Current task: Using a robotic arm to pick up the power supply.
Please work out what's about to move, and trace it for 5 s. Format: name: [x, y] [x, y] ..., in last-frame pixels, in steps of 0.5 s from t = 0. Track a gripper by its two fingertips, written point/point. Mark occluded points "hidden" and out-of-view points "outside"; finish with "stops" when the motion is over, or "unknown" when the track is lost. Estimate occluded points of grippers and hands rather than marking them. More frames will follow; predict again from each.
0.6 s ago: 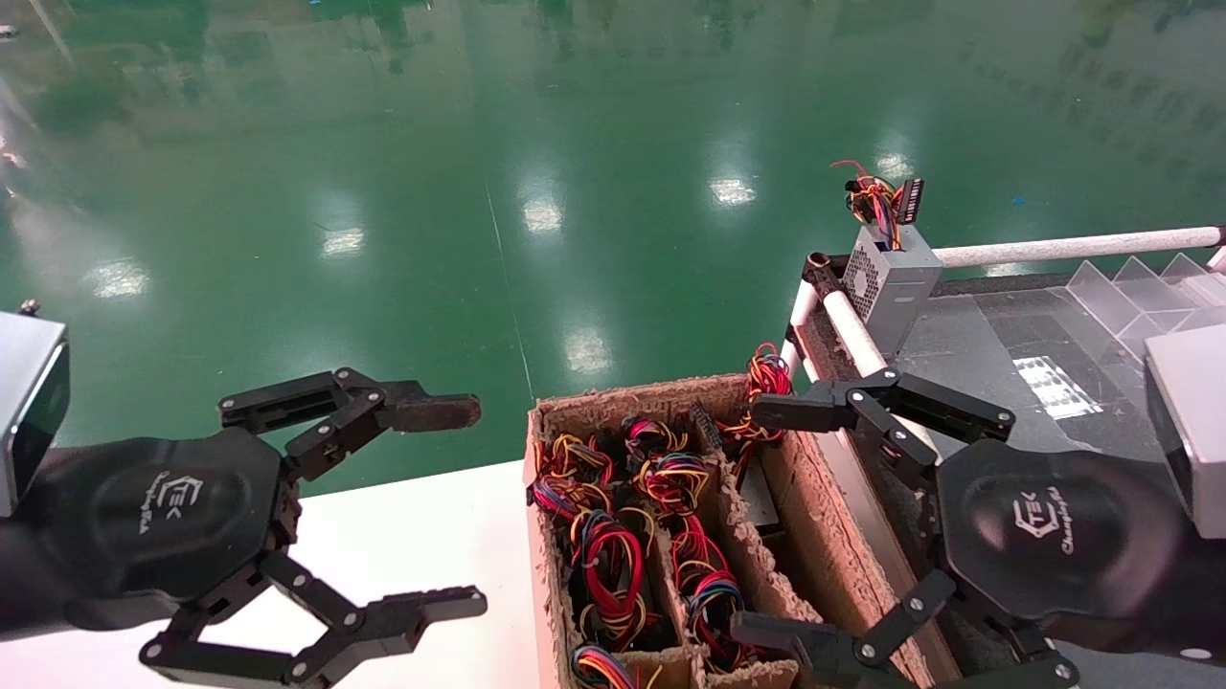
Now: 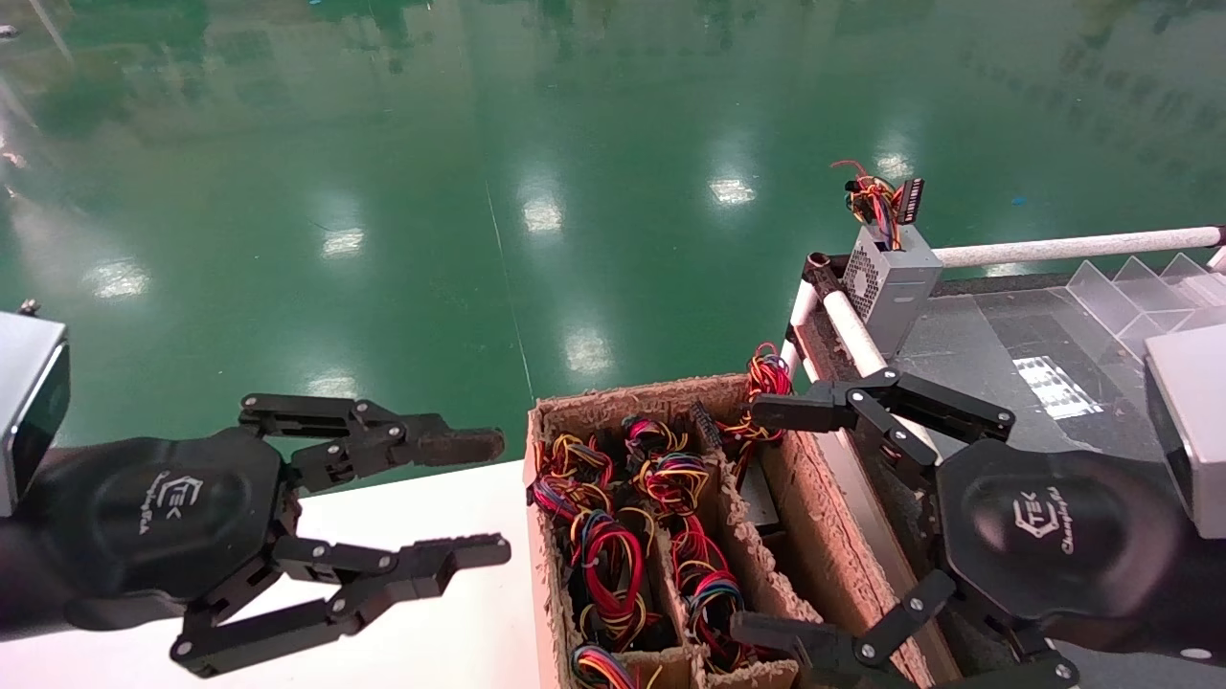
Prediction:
grey power supply with coloured cables: [759, 482] [759, 482] [759, 482] [759, 482] [759, 482] [759, 482] [759, 482] [759, 482] [759, 480] [766, 450] [855, 347]
robot's left gripper: [312, 570]/[322, 451] [328, 527]/[331, 485] [331, 511]/[332, 500] [329, 524]/[332, 487] [312, 568]/[322, 452] [285, 609]/[304, 426] [274, 623]/[296, 418] stops
robot's right gripper: [709, 600]/[729, 444] [709, 600]/[729, 444] [709, 600]/[729, 444] [709, 600]/[729, 444] [721, 538]/[748, 417] [748, 426]/[788, 368] [741, 411]/[782, 371] [732, 413]/[763, 381] [735, 408]/[748, 394] [740, 367]/[746, 360] [798, 198]/[804, 192]

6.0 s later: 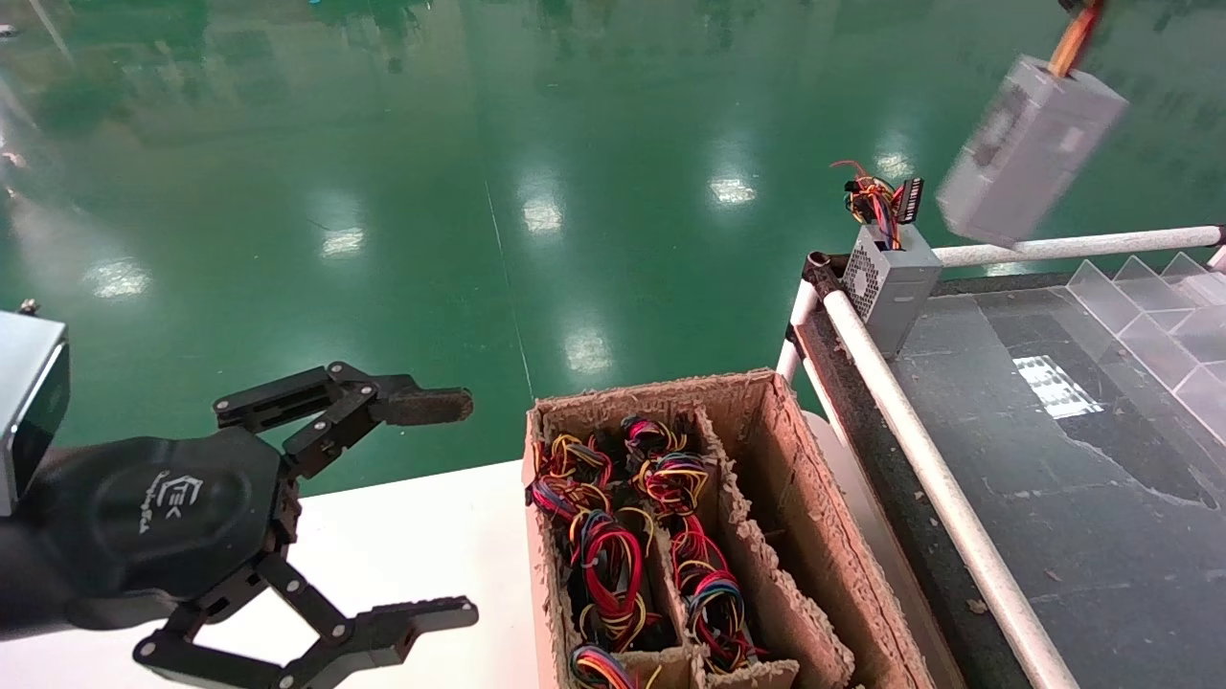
grey power supply with coloured cables: [1033, 142] [1002, 192] [972, 242] [951, 265] [946, 268] stops
robot's right gripper: outside [1141, 50]/[1153, 44] [1030, 116]/[1040, 111] [962, 135]/[970, 130] [948, 143]/[958, 137] [940, 149]/[966, 132] [928, 134]/[984, 106] [925, 100]/[996, 78] [883, 122]/[950, 90] [825, 195]/[883, 144] [755, 360]/[796, 270]

